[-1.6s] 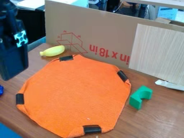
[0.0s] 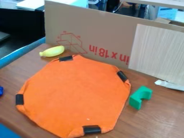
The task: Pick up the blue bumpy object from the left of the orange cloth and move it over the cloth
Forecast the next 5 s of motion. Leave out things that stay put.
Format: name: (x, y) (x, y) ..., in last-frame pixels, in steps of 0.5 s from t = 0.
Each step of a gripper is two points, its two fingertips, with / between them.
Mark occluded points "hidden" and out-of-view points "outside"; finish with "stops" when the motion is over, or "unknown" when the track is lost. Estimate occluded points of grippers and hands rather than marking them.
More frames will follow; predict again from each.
blue bumpy toy grapes: (0, 90) (0, 90) (0, 90) (0, 90) (0, 90) (0, 90) (0, 90) (0, 91) (0, 91) (1, 90) (13, 78)
black robot gripper: outside outside outside outside outside outside (0, 90)/(7, 87) (0, 91)/(5, 89) (0, 92)/(2, 90) (0, 92)/(5, 90) (6, 81)/(22, 79)

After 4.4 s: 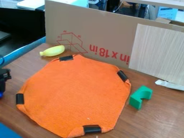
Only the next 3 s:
blue bumpy toy grapes: (0, 93) (9, 81) (31, 72) (57, 70) (82, 68) (98, 71) (108, 72)
black robot gripper: (0, 94)/(2, 92) (3, 83)/(18, 81) (22, 75)/(40, 73) (49, 72)/(65, 71) (74, 70)/(90, 70) (91, 72)/(106, 72) (100, 74)/(116, 74)

